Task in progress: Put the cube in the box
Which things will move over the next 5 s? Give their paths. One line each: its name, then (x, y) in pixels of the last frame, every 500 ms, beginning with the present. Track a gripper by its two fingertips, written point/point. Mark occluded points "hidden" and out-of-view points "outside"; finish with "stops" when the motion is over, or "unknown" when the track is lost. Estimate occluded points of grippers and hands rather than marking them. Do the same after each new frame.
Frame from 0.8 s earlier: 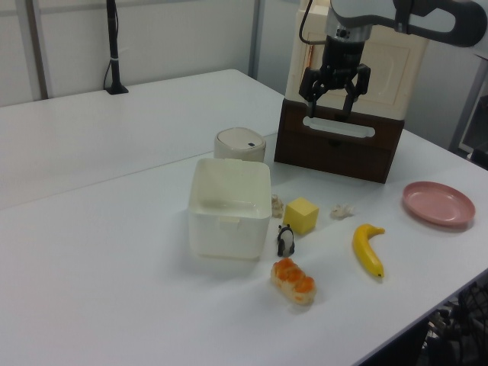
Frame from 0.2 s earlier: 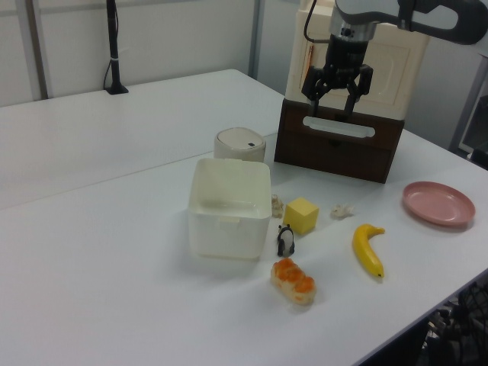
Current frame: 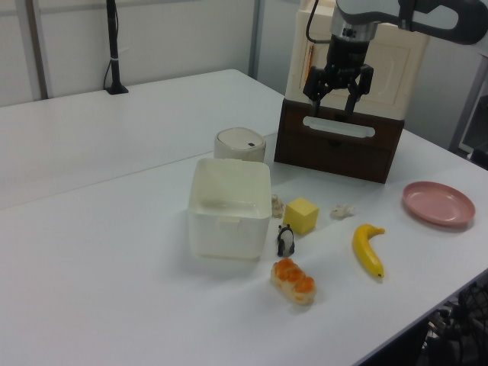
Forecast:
yellow cube: (301, 216) (301, 216) (301, 216) (301, 216) (301, 216) (301, 216) (301, 216) (301, 216) (302, 215) (299, 190) (295, 155)
gripper: (347, 112)/(315, 115) (347, 114)/(315, 118) (342, 122)/(315, 129) (333, 142)/(312, 153) (326, 162)/(304, 171) (318, 179)/(297, 189) (319, 189)/(299, 200) (313, 202)/(293, 214) (308, 207)/(295, 216) (304, 190)/(290, 198) (306, 143)/(290, 146)

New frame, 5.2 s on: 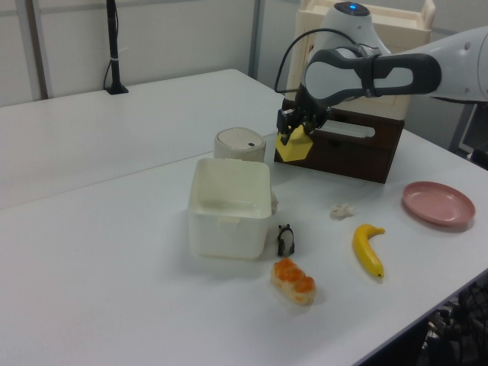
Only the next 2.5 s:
yellow cube: (294, 143) (259, 156) (245, 182) (243, 216) (236, 206) (236, 206)
gripper: (301, 139)/(284, 142) (268, 152)/(250, 153) (253, 178)/(234, 180) (260, 179)/(228, 182) (288, 156)/(254, 160) (332, 115)/(297, 117)

